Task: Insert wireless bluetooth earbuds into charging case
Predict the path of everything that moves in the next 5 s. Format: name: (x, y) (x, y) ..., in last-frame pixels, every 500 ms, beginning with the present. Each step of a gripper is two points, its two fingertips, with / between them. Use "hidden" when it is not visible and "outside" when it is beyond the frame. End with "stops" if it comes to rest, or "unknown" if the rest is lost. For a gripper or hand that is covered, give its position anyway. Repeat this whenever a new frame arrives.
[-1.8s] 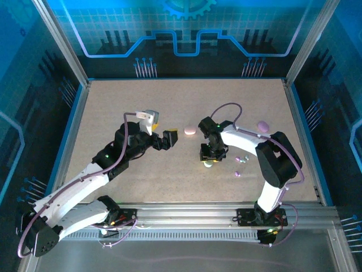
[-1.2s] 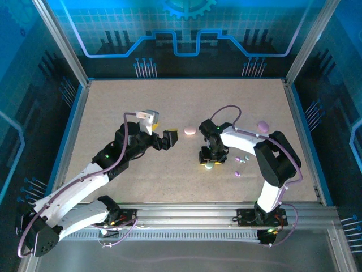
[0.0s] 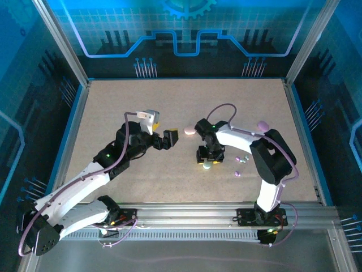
mint green charging case: (208, 164) (207, 165) (210, 164) (209, 164) (209, 164) (207, 161) (204, 151) (200, 143) (199, 140) (200, 137) (199, 133)
robot's left gripper: (156, 124)/(175, 131) (156, 124)/(175, 131) (156, 124)/(175, 131) (156, 124)/(175, 131) (156, 124)/(175, 131) (156, 124)/(175, 131) (157, 125)/(175, 130) (179, 124)/(188, 129) (191, 133)/(198, 137) (196, 135)/(199, 136) (194, 131)/(197, 131)
robot's right gripper: (202, 162)/(214, 162) (203, 164)/(213, 163) (207, 163)/(217, 161) (205, 162)/(213, 159) (204, 163)/(214, 160) (206, 165)/(215, 162) (205, 160)/(212, 158) (197, 147)/(201, 140) (195, 143)/(200, 135) (196, 141)/(202, 132) (201, 140)/(208, 128)

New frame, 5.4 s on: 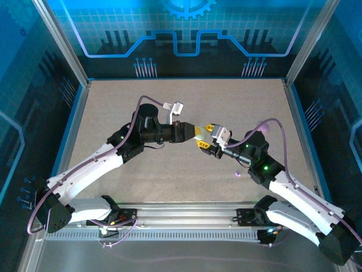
mint green charging case: (200, 133) (200, 132) (198, 131) (197, 130) (194, 131) (192, 134) (192, 135) (192, 136) stops
robot's left gripper: (196, 132)/(198, 132) (195, 130)/(198, 130) (194, 130)/(197, 130) (191, 129)/(198, 130) (185, 130)/(191, 143) (189, 131)/(192, 140) (189, 133)/(192, 142) (190, 134)/(193, 144) (190, 134)/(193, 144) (191, 137)/(193, 144) (191, 139)/(192, 147)
robot's right gripper: (198, 139)/(204, 128) (199, 138)/(205, 127) (199, 137)/(205, 126) (200, 136)/(203, 129) (197, 138)/(198, 132) (197, 139)/(197, 134) (197, 139)/(197, 134) (197, 141)/(198, 135) (197, 142)/(198, 136) (197, 142)/(198, 136) (197, 134)/(199, 125)

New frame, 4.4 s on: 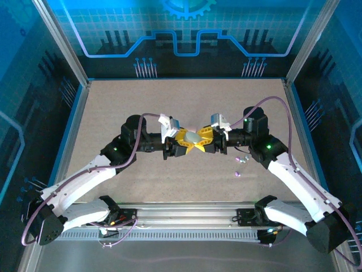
mint green charging case: (193, 138) (193, 138) (192, 138) (189, 134) (188, 132) stops
mint green earbud: (243, 161) (243, 161) (243, 161) (243, 161) (243, 161) (243, 161) (243, 161) (241, 163) (238, 167) (236, 168) (229, 168)
robot's right gripper: (197, 142)/(198, 136) (197, 138)/(198, 129) (197, 130)/(201, 122) (224, 110)/(233, 110) (241, 154)/(249, 160) (239, 155)/(246, 159) (238, 153)/(246, 157) (237, 156)/(245, 160) (233, 160)/(240, 164) (233, 163)/(241, 167) (232, 165)/(240, 169)

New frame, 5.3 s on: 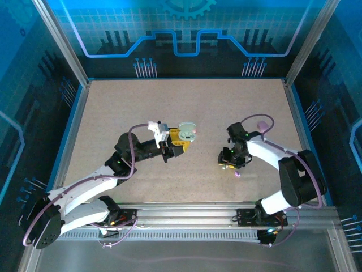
mint green earbud: (225, 167) (216, 168) (215, 170) (215, 170) (214, 170) (214, 170) (214, 168) (214, 168) (214, 169) (212, 165) (200, 148)
robot's right gripper: (222, 163)/(230, 166) (213, 158)/(222, 160) (211, 163)/(219, 164) (214, 168)/(224, 171) (211, 168)/(219, 171) (211, 165)/(217, 168) (209, 164)/(216, 166) (210, 165)/(217, 166) (212, 166)/(217, 167) (213, 166)/(216, 167) (199, 140)/(200, 141)

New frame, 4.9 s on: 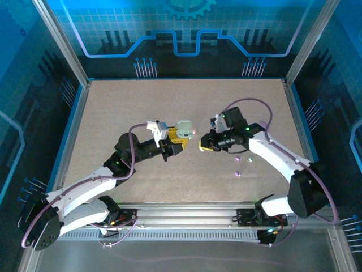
mint green earbud: (201, 149) (196, 141) (193, 136) (192, 136) (191, 138) stops
robot's right gripper: (200, 146)/(203, 147) (194, 136)/(195, 137) (193, 131)/(194, 132) (191, 131)/(192, 132) (190, 133)/(191, 133) (189, 133)/(192, 133) (189, 133)/(194, 133) (191, 132)/(197, 132) (228, 121)/(235, 122) (252, 153)/(257, 158) (251, 152)/(256, 156)

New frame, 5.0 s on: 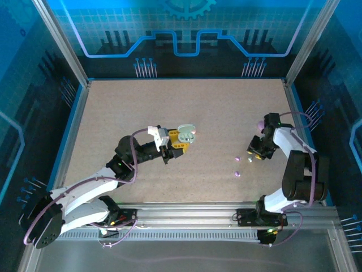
mint green earbud: (250, 160) (250, 160) (250, 160) (250, 158) (242, 147) (215, 132) (190, 133) (187, 132) stops
robot's right gripper: (251, 153)/(257, 156) (251, 154)/(255, 157) (250, 156)/(254, 158) (251, 156)/(254, 158) (245, 142)/(248, 143) (215, 125)/(217, 126) (189, 129)/(191, 130) (186, 126)/(188, 127) (185, 126)/(187, 126) stops

